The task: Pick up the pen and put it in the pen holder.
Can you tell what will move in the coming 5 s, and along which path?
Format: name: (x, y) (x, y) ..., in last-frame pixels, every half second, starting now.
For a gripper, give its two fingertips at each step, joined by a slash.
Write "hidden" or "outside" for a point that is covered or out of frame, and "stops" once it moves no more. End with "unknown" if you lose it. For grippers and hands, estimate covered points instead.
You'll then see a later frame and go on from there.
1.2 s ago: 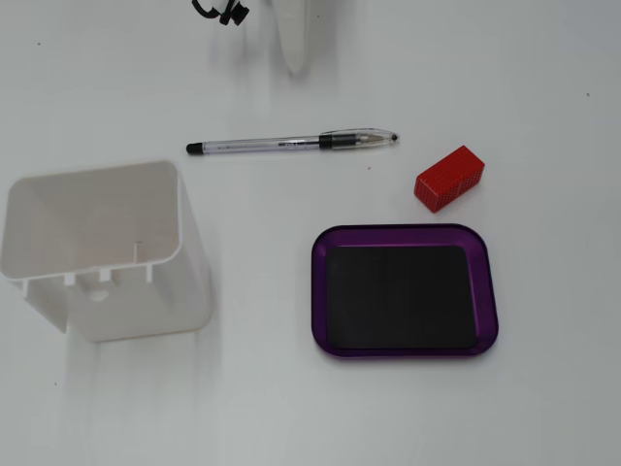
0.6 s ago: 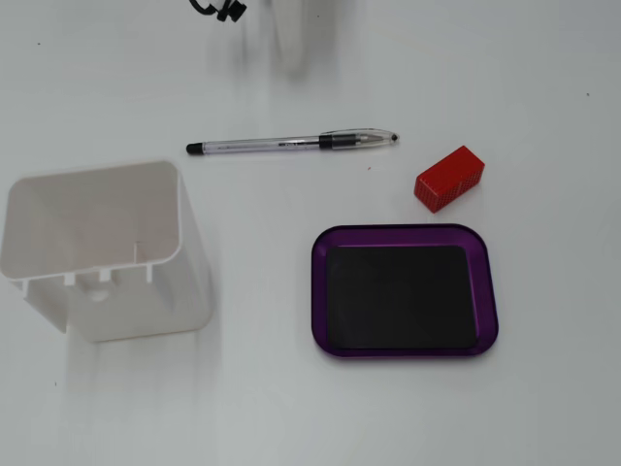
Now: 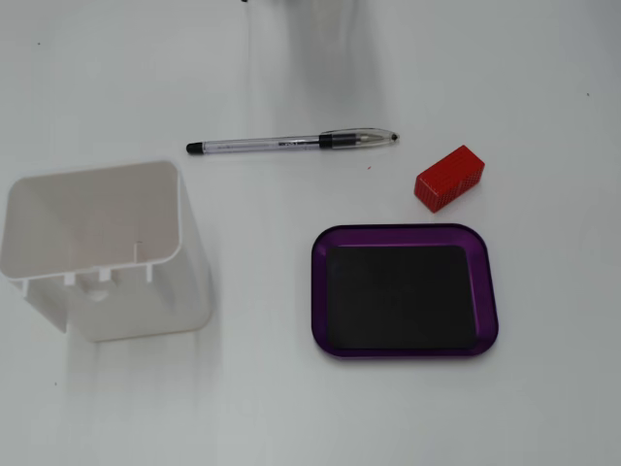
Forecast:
clear pen with black grip: (293, 144) (293, 144) (293, 144) (293, 140) (313, 146) (332, 155) (334, 163) (337, 172) (341, 171) (355, 159) (354, 122)
white robot gripper: outside outside (320, 164)/(316, 120) (323, 160)/(320, 126) (321, 146)/(320, 128) outside outside (334, 152)/(332, 134) (366, 145)/(364, 127) (375, 166)/(373, 137) (372, 149)/(370, 134)

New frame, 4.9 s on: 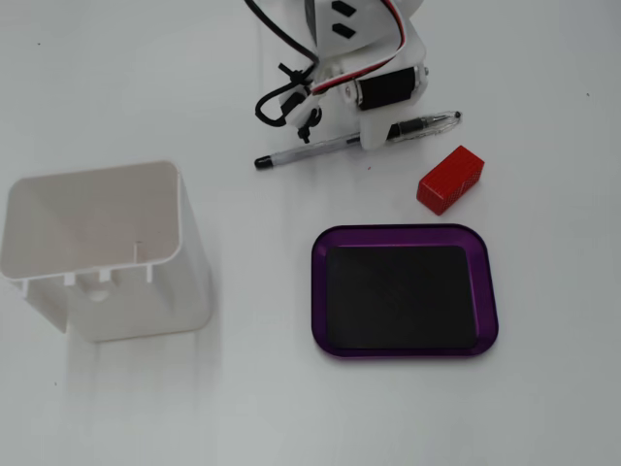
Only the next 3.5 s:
clear pen with black grip: (358, 139) (338, 55) (281, 15) (165, 84) (93, 218) (71, 252) (137, 432) (310, 464)
white robot gripper: (372, 149)/(370, 134) outside outside (136, 85)/(182, 78) (76, 209)/(116, 210) (57, 245)/(94, 244) (43, 243)/(95, 245) outside

